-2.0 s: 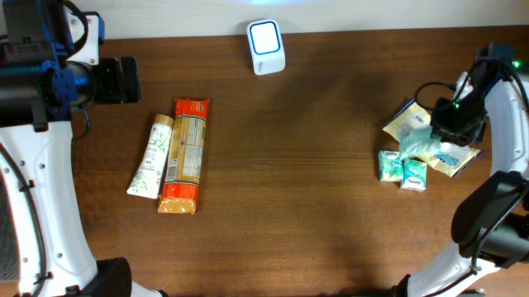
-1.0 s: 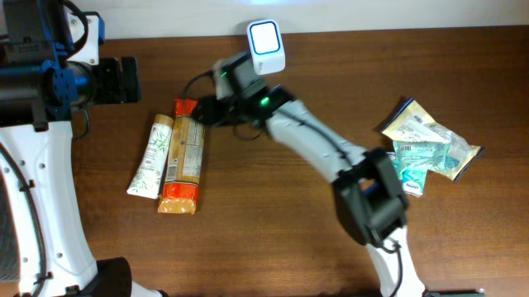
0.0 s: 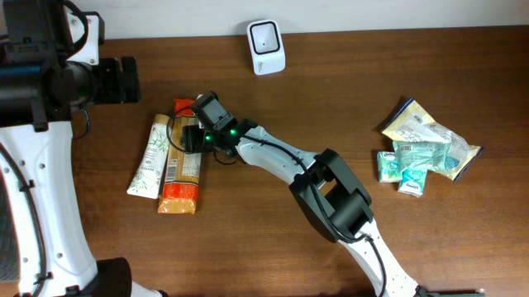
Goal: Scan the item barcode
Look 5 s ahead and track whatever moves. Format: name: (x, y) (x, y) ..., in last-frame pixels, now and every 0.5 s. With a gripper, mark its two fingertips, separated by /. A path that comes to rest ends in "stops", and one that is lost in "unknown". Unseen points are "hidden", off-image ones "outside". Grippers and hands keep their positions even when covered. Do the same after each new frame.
orange spaghetti packet: (184, 156) (183, 156) (200, 160) (227, 166) (236, 166) (261, 161) (274, 158) (274, 158) (263, 159) (250, 151) (250, 111)
robot's right gripper: (181, 142)/(201, 140) (183, 143)/(198, 141) (189, 143)/(190, 142) (225, 145)/(225, 145) (227, 147)/(227, 147) (272, 139)/(276, 139) (286, 118)/(301, 113) (276, 133)/(299, 132) (273, 152)/(292, 155) (254, 154)/(255, 155) (259, 107)/(259, 107)

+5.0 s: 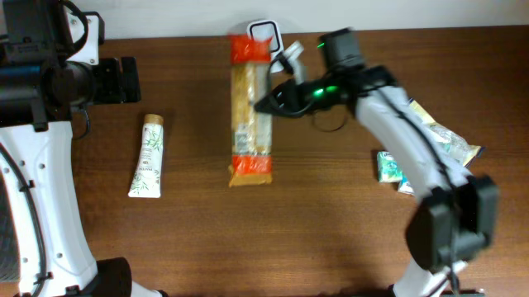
orange spaghetti packet: (250, 111) (264, 85) (270, 17) (247, 24) (256, 39) (308, 89) (360, 139) (363, 146) (366, 153) (369, 160) (369, 160)
robot's right gripper: (259, 107)/(259, 107) (267, 90)/(268, 90) (263, 12)/(263, 12) (253, 29)/(253, 28) (252, 37)/(253, 36) (287, 77)/(287, 77) (361, 134)/(362, 134) (353, 139)/(371, 141) (200, 106)/(233, 96) (140, 140)/(172, 121) (139, 148)/(169, 128)

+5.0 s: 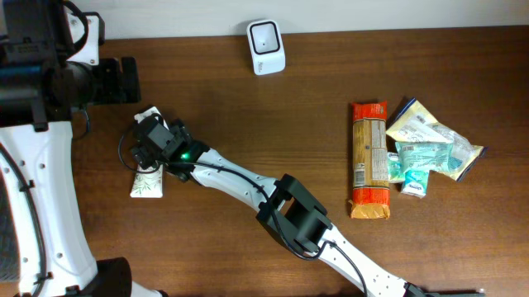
white tube with gold cap: (150, 158) (236, 167) (252, 166) (252, 166) (265, 162) (292, 148) (288, 144) (280, 160) (280, 160) (280, 160) (279, 149)
robot's right gripper: (139, 148)/(169, 128) (226, 157)/(259, 146) (253, 142)/(277, 138) (259, 129)/(268, 129) (253, 148)/(259, 148) (289, 128)/(289, 128) (288, 136)/(293, 133) (231, 174)/(249, 158) (276, 129)/(298, 123) (275, 154)/(278, 153) (275, 147)/(275, 147)

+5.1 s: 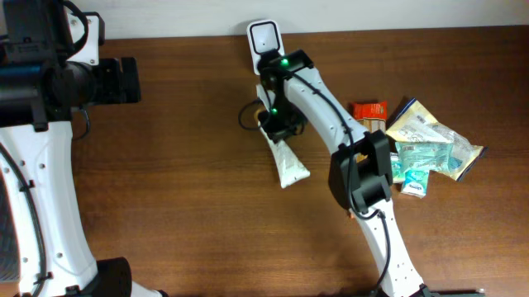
white tube with gold cap: (279, 148) (270, 148) (268, 148) (270, 147) (275, 133) (278, 110) (280, 86) (280, 29) (283, 15) (285, 23) (333, 67)
robot's right gripper: (276, 139)/(277, 139) (250, 150)/(269, 144) (274, 134)/(301, 130) (268, 153)/(282, 150) (274, 147)/(274, 147) (276, 115)/(276, 115) (274, 107)/(274, 106) (288, 18)/(288, 17) (283, 24)/(284, 24) (285, 26)/(285, 26) (342, 81)/(342, 81)

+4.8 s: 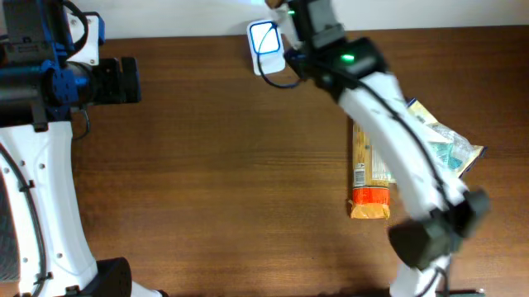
white tube with gold cap: (298, 29) (403, 144) (392, 148) stops
small teal tissue pack: hidden (415, 181) (423, 191) stops
robot's left gripper: (85, 79)/(139, 76) (85, 79)/(139, 76) (85, 79)/(139, 76) (85, 79)/(139, 76) (85, 79)/(139, 76) (85, 79)/(139, 76) (85, 79)/(139, 76) (89, 78)/(143, 76) (119, 93)/(171, 96) (130, 162)/(178, 162) (132, 183)/(179, 183)
robot's right gripper: (307, 41)/(308, 41) (400, 137)/(403, 137) (388, 106)/(442, 96) (436, 162)/(504, 158) (398, 166)/(450, 164) (377, 179)/(421, 174) stops

